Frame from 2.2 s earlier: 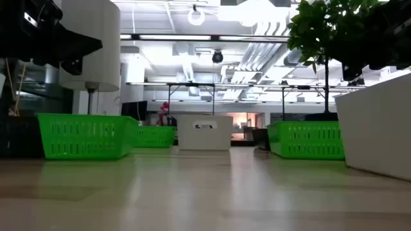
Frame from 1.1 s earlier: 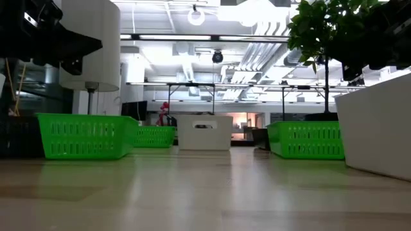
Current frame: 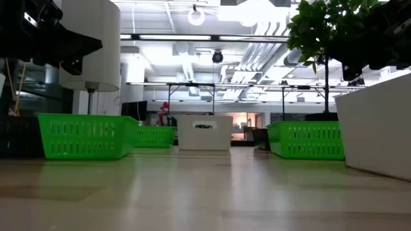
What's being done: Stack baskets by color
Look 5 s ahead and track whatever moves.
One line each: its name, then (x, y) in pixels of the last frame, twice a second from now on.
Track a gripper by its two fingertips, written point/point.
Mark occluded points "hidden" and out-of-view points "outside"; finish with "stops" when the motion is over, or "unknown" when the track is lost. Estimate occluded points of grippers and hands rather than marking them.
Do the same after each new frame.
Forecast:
green slotted basket: (308, 140) (308, 140) (308, 140) (308, 140) (308, 140) (308, 140) (308, 140) (308, 140) (305, 136) (301, 129) (291, 90)
robot's left gripper: (101, 30)/(101, 30) (101, 30)/(101, 30) (101, 30)/(101, 30) (101, 30)/(101, 30) (101, 30)/(101, 30) (101, 30)/(101, 30) (101, 31)/(101, 31) (102, 14)/(102, 14) outside outside outside
robot's right gripper: (324, 53)/(324, 53) (324, 53)/(324, 53) (324, 53)/(324, 53) (325, 18)/(325, 18) outside outside (324, 69)/(327, 72) (308, 121)/(328, 127) (306, 134)/(327, 139) (312, 139)/(321, 141) (275, 90)/(275, 90)

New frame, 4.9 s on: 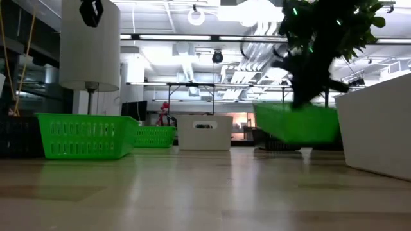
green slotted basket: (297, 123) (279, 24) hidden hidden hidden hidden hidden hidden hidden hidden hidden
white plastic bin: (380, 127) (380, 127) (380, 127) (378, 127) (374, 126) (369, 126) stops
robot's left gripper: outside outside outside outside outside outside outside outside outside outside (117, 77)/(113, 74)
robot's right gripper: (289, 109)/(289, 109) outside outside outside outside outside outside outside/(356, 15) outside outside outside

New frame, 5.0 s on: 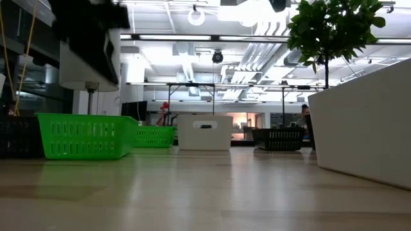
green slotted basket: (87, 137) (90, 136) (98, 134) (143, 105) (187, 76) (200, 68) (224, 76) (292, 49) (381, 23) hidden hidden
robot's left gripper: (117, 77)/(113, 74) (114, 118)/(109, 120) (114, 110)/(114, 110) (155, 56)/(155, 56) (173, 64)/(173, 64) (177, 61)/(177, 61) (180, 47)/(184, 42) outside outside outside outside
robot's right gripper: outside outside outside (223, 10)/(231, 30) (216, 56)/(228, 64) (223, 68)/(230, 71) (240, 76)/(240, 76) (313, 48)/(313, 48) outside outside outside

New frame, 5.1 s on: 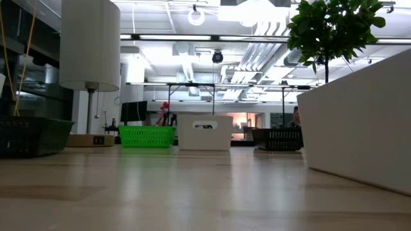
green slotted basket: (147, 137) (147, 137) (147, 137) (147, 137) (147, 137) (147, 137) (147, 137) (147, 137) (146, 134) (144, 130) (143, 125)
robot's left gripper: outside outside outside outside outside outside outside (160, 11)/(163, 0) (151, 102)/(151, 106) (147, 126)/(146, 130) (145, 113)/(145, 114)

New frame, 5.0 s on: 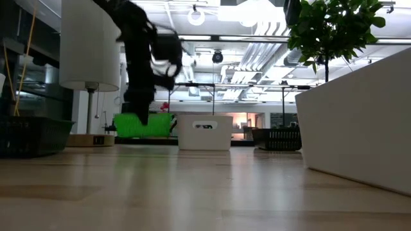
green slotted basket: (143, 125) (148, 55) (173, 64) (197, 73) (212, 75) (226, 67) (270, 55) (348, 37) (389, 23) hidden hidden
robot's left gripper: (145, 113)/(145, 114) (151, 35)/(151, 35) (167, 64)/(167, 64) (185, 67)/(185, 67) (189, 65)/(189, 65) (206, 36)/(198, 36) outside outside outside stops
robot's right gripper: outside outside (235, 11)/(236, 13) (219, 60)/(231, 75) (219, 79)/(231, 93) (233, 86)/(234, 87) (257, 68)/(257, 68) (358, 45)/(358, 45) outside outside outside

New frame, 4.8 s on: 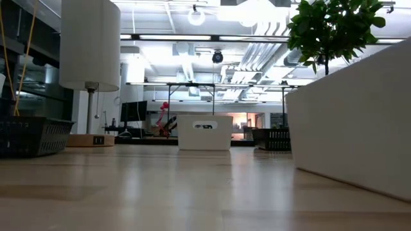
black slotted basket: (31, 137) (31, 137) (31, 137) (31, 137) (31, 137) (31, 137) (31, 137) (31, 137) (31, 137) (55, 110) (94, 65)
robot's left gripper: outside outside outside outside outside outside (126, 29)/(126, 29) (65, 82)/(66, 73) outside (6, 108)/outside (9, 108)/(7, 108)
robot's right gripper: outside outside outside outside/(294, 3) outside/(257, 9) (283, 31)/(288, 52) (280, 21)/(284, 45) (283, 26)/(287, 48) (280, 33)/(285, 54) (277, 38)/(282, 58) (276, 35)/(281, 56)

